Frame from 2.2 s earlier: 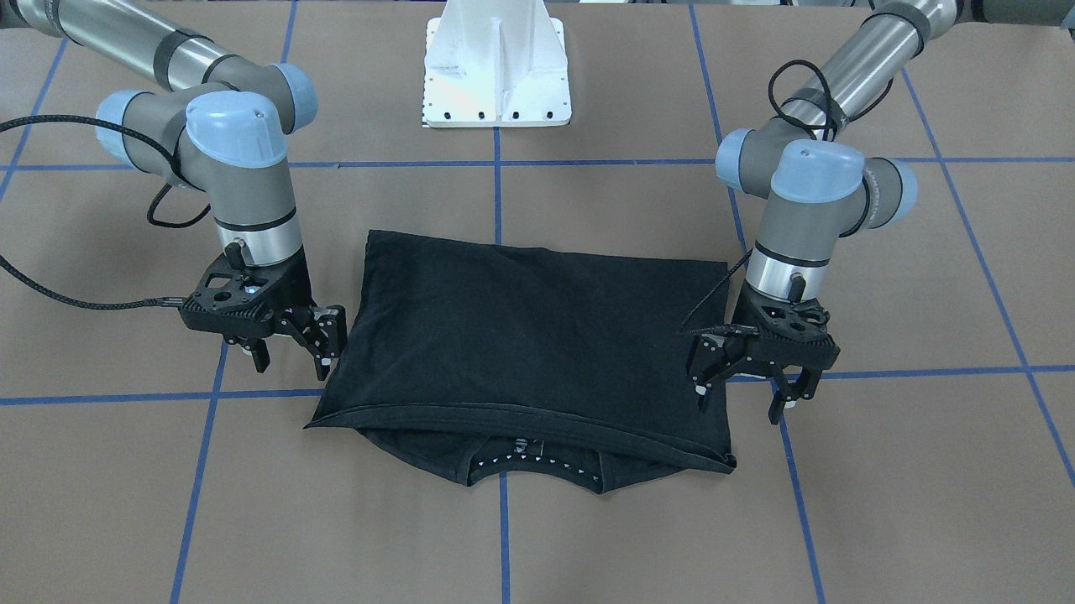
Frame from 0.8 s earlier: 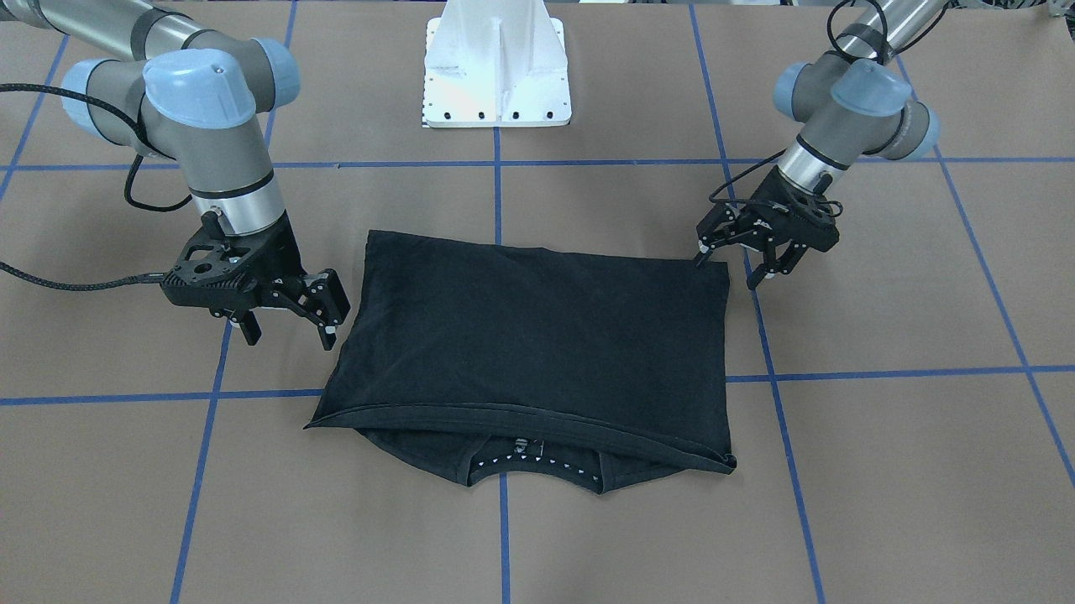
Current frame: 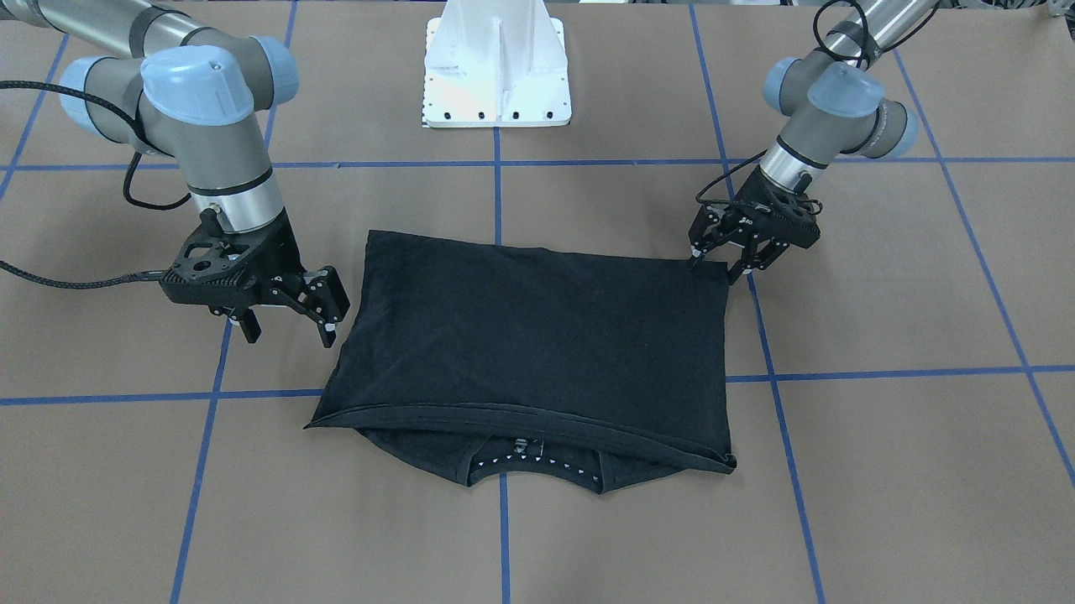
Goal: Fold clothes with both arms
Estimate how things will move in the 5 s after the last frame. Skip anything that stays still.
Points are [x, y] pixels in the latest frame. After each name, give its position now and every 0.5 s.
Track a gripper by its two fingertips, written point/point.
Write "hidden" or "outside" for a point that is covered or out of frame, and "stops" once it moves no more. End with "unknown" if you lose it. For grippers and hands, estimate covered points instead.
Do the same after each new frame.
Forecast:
black T-shirt: [536, 356] [536, 356] [543, 355] [550, 354] [579, 375] [612, 400] [634, 415] [656, 429] stops
robot's left gripper: [726, 283]/[690, 269] [726, 285]/[693, 273] [712, 282]/[700, 278] [719, 274]/[718, 274] [774, 315]/[773, 315] [834, 438]/[832, 438] [882, 514]/[881, 513] [910, 504]/[855, 487] [918, 474]/[844, 448] stops
robot's right gripper: [329, 343]/[260, 340] [329, 344]/[261, 340] [329, 344]/[261, 340] [331, 344]/[263, 340] [335, 342]/[267, 339] [340, 340]/[272, 337] [352, 335]/[284, 333] [410, 361]/[344, 356] [482, 425]/[420, 414] [513, 433]/[457, 423] [524, 435]/[476, 427]

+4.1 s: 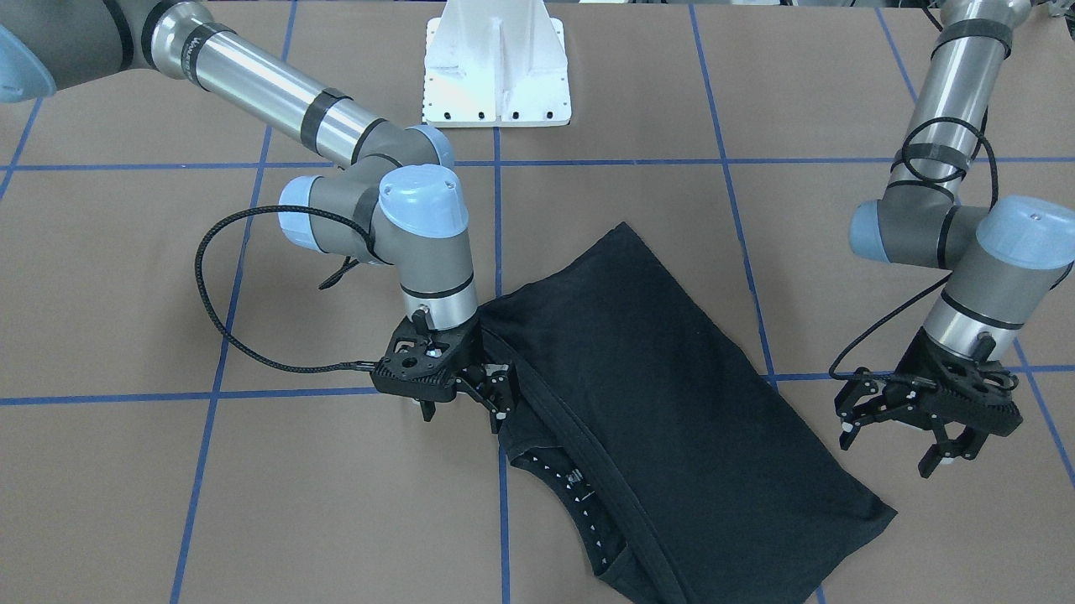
black T-shirt: [660, 431] [660, 431] [660, 431] [660, 431] [660, 431] [660, 431] [648, 423] [632, 413] [616, 402] [597, 392] [577, 381]
robot's right gripper: [493, 428]/[431, 417] [516, 434]/[463, 425] [525, 437]/[478, 429] [527, 446]/[484, 441] [523, 449]/[492, 445] [521, 448]/[496, 445] [515, 445]/[514, 445] [507, 412]/[506, 412] [478, 338]/[477, 338] [447, 292]/[445, 292] [442, 288]/[436, 288]

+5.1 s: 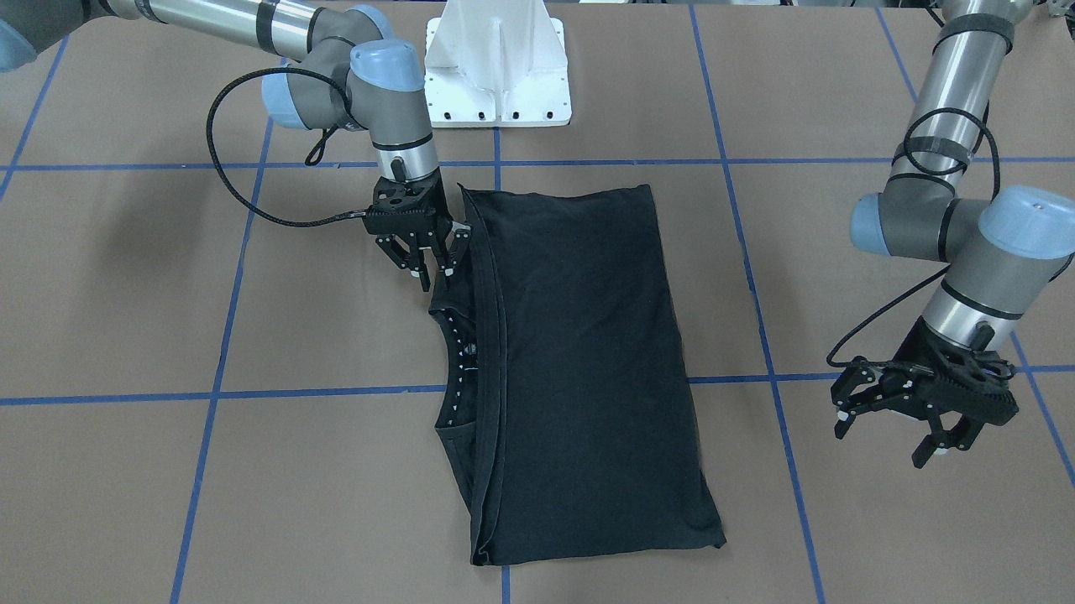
robot's right gripper: [444, 289]/[431, 290] [486, 301]/[429, 299] [522, 339]/[463, 331] [506, 336]/[449, 329] [494, 334]/[438, 327] [465, 335]/[408, 330] [419, 313]/[358, 309] [467, 294]/[406, 288] [494, 269]/[437, 261] [480, 275]/[425, 265] [439, 264]/[384, 254]

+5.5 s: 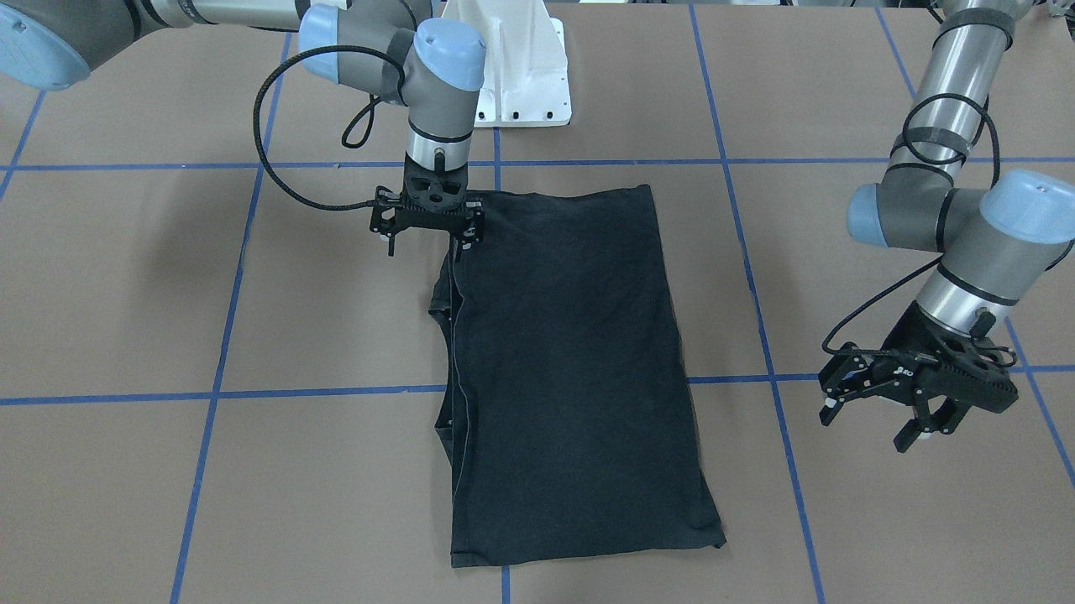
robot's left gripper: [893, 446]/[824, 421] [832, 359]/[772, 335] [746, 258]/[695, 236] [698, 217]/[648, 203] [680, 212]/[634, 202] [655, 214]/[623, 207] [651, 208]/[619, 200] [654, 208]/[623, 201] [647, 208]/[628, 204] [636, 205]/[635, 205] [635, 204]/[634, 204]
robot's right gripper: [455, 259]/[395, 254] [474, 251]/[413, 252] [451, 249]/[390, 250] [442, 252]/[381, 252] [441, 253]/[380, 252] [441, 252]/[380, 252] [441, 252]/[381, 252] [442, 252]/[381, 252] [441, 252]/[381, 252] [448, 256]/[390, 253] [462, 288]/[411, 282]

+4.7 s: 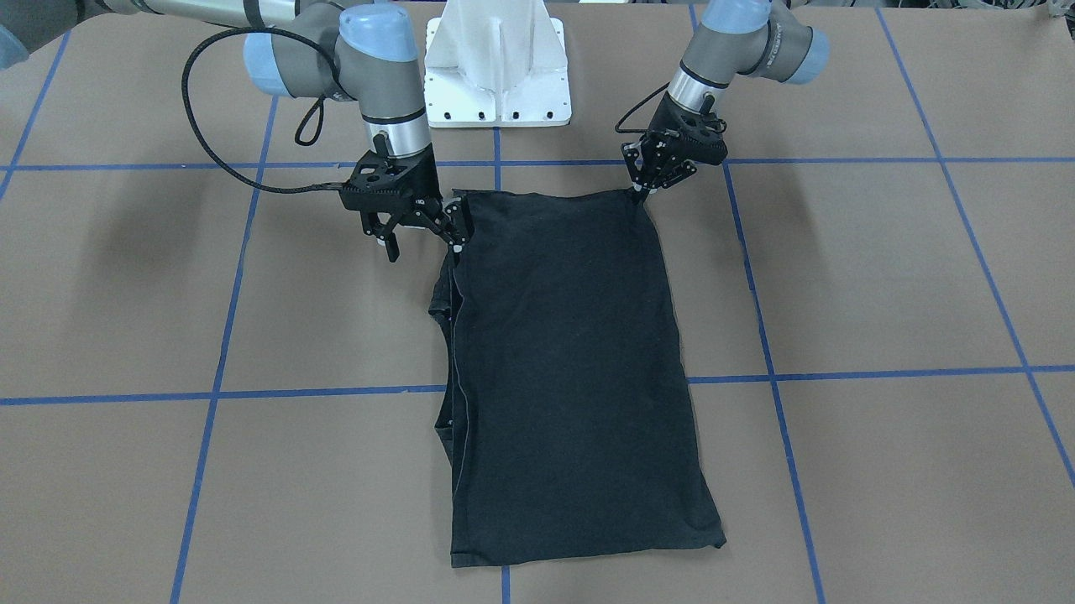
black T-shirt: [571, 381] [571, 381] [571, 381] [571, 381] [571, 381] [571, 381] [569, 379] [556, 373] [544, 366] [535, 316] [529, 286]
robot's left gripper: [636, 204]/[635, 204] [635, 204]/[634, 204] [635, 204]/[635, 204] [636, 205]/[635, 205] [636, 205]/[635, 205] [636, 205]/[635, 205] [636, 205]/[635, 205] [635, 204]/[635, 204] [622, 180]/[621, 180] [605, 117]/[605, 117] [600, 98]/[599, 98]
robot's right gripper: [453, 265]/[397, 260] [471, 298]/[423, 292] [477, 303]/[436, 298] [473, 298]/[440, 294] [481, 275]/[448, 273] [482, 259]/[449, 257] [475, 259]/[458, 257] [452, 246]/[450, 246] [451, 231]/[449, 231] [451, 180]/[449, 180] [444, 167]/[442, 168]

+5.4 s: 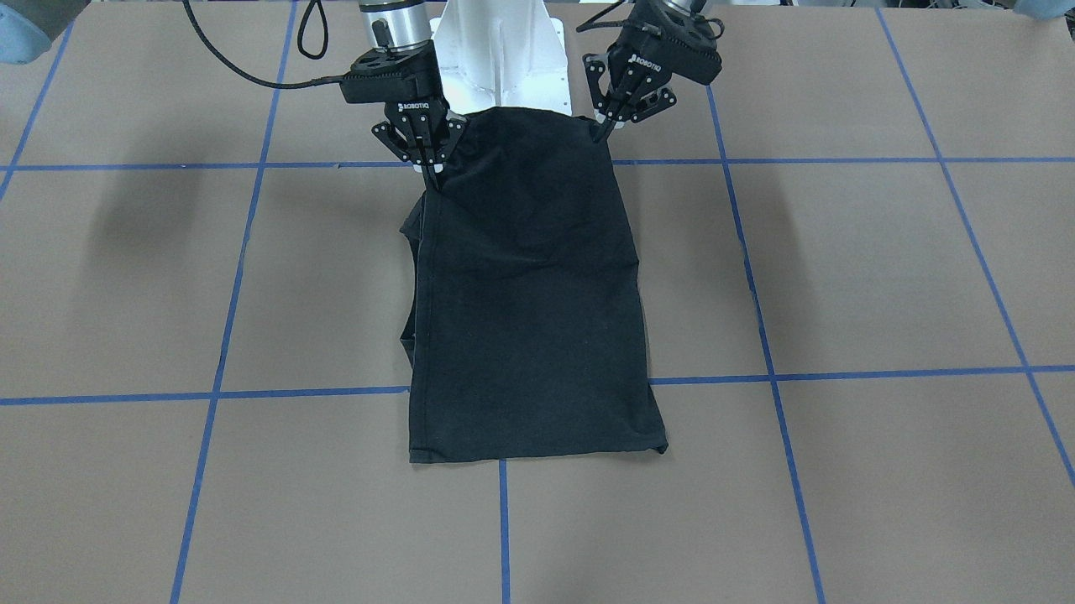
black T-shirt: [527, 292] [527, 311] [527, 329] [528, 346] [529, 364] [529, 376] [529, 385] stops
robot's left gripper: [597, 145]/[597, 145] [612, 210]/[611, 210] [631, 249]/[630, 249] [628, 305]/[627, 305] [638, 361]/[637, 361] [644, 388]/[643, 388] [655, 398]/[654, 398] [658, 402]/[658, 402] [683, 403]/[646, 401] [753, 398]/[682, 384] [759, 396]/[687, 380]
robot's right gripper: [437, 192]/[435, 192] [434, 232]/[431, 232] [439, 256]/[436, 256] [438, 300]/[435, 299] [441, 343]/[438, 342] [444, 367]/[441, 367] [433, 378]/[431, 377] [429, 381]/[426, 380] [463, 378]/[410, 366] [512, 340]/[448, 328] [560, 324]/[510, 314]

